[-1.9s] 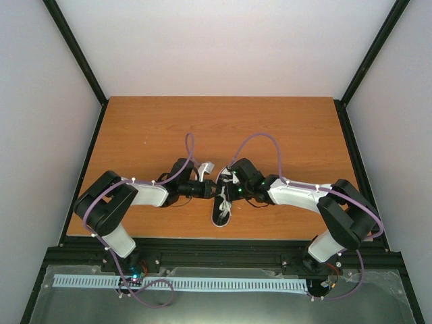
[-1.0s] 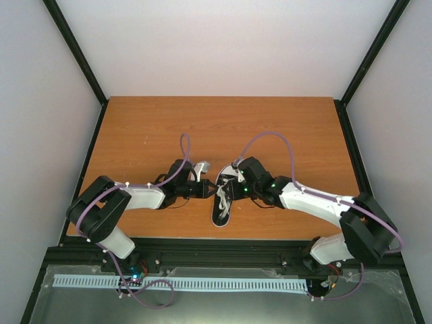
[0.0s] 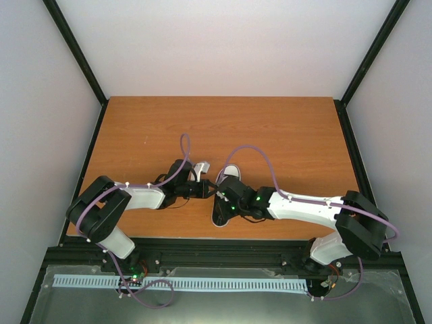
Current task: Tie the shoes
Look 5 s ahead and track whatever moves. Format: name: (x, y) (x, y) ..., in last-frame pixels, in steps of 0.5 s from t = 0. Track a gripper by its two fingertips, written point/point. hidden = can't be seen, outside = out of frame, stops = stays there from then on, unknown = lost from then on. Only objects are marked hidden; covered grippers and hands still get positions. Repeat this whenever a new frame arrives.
robot's right gripper: (217, 209)/(222, 206) (215, 209)/(221, 207) (215, 210)/(222, 207) (217, 205)/(218, 205) (221, 188)/(221, 188) (230, 189)/(230, 189) (226, 184)/(242, 180) (219, 196)/(237, 190) (217, 187)/(232, 179) (216, 190)/(227, 182) (221, 188)/(230, 181)

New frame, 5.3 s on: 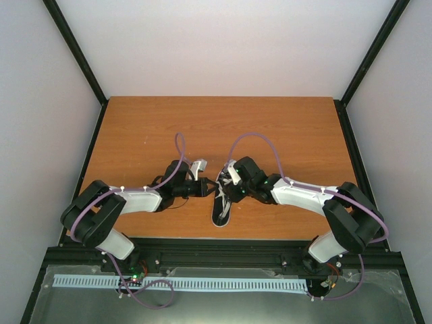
robot's left gripper: (218, 186)/(218, 186) (214, 186)/(220, 186) (215, 195)/(219, 195) (217, 198)/(218, 198) (210, 198)/(210, 198) (201, 202)/(202, 202) (194, 204)/(202, 203) (208, 187)/(216, 186) (216, 188)/(217, 187) (212, 179)/(212, 179) (212, 179)/(212, 179)
robot's right gripper: (224, 191)/(233, 184) (224, 191)/(233, 185) (224, 191)/(233, 185) (223, 191)/(234, 184) (221, 183)/(238, 174) (225, 186)/(245, 181) (229, 193)/(241, 191) (227, 192)/(236, 191) (230, 192)/(232, 192) (238, 189)/(238, 189) (244, 186)/(244, 186)

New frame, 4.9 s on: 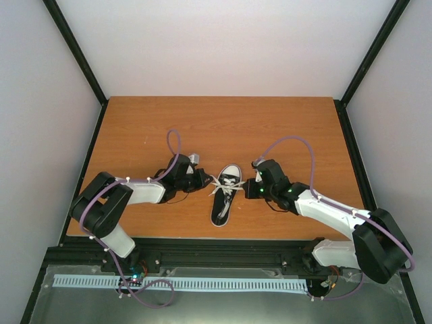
robot's left gripper: (211, 179)/(212, 178) (212, 180)/(218, 178) (200, 180)/(213, 176) (198, 179)/(211, 175) (197, 180)/(211, 176) (197, 180)/(211, 176) (203, 181)/(215, 179) (210, 186)/(218, 185) (213, 188)/(218, 187) (217, 186)/(219, 185) (214, 180)/(215, 180)
robot's right gripper: (244, 186)/(244, 186) (239, 185)/(256, 184) (228, 195)/(238, 194) (226, 196)/(232, 195) (228, 195)/(230, 195) (233, 199)/(234, 199) (240, 212)/(240, 212) (240, 210)/(251, 210) (239, 198)/(250, 198) (235, 195)/(240, 194) (242, 194)/(242, 194)

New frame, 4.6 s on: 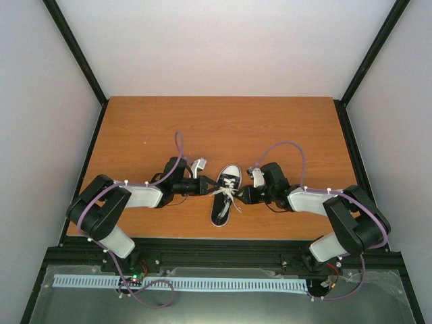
robot's left gripper: (217, 186)/(219, 185) (214, 180)/(215, 180) (208, 183)/(208, 183) (205, 185)/(206, 185) (202, 187)/(209, 186) (202, 191)/(211, 189) (208, 189)/(213, 187) (211, 187)/(211, 187) (208, 185)/(209, 185) (199, 185)/(213, 181) (165, 151)/(183, 145)
robot's right gripper: (235, 195)/(240, 194) (242, 194)/(242, 194) (249, 192)/(249, 192) (251, 192)/(251, 192) (246, 189)/(263, 190) (238, 189)/(252, 189) (234, 191)/(247, 192) (240, 194)/(244, 193) (249, 193)/(249, 193) (244, 191)/(259, 191) (261, 159)/(282, 162)

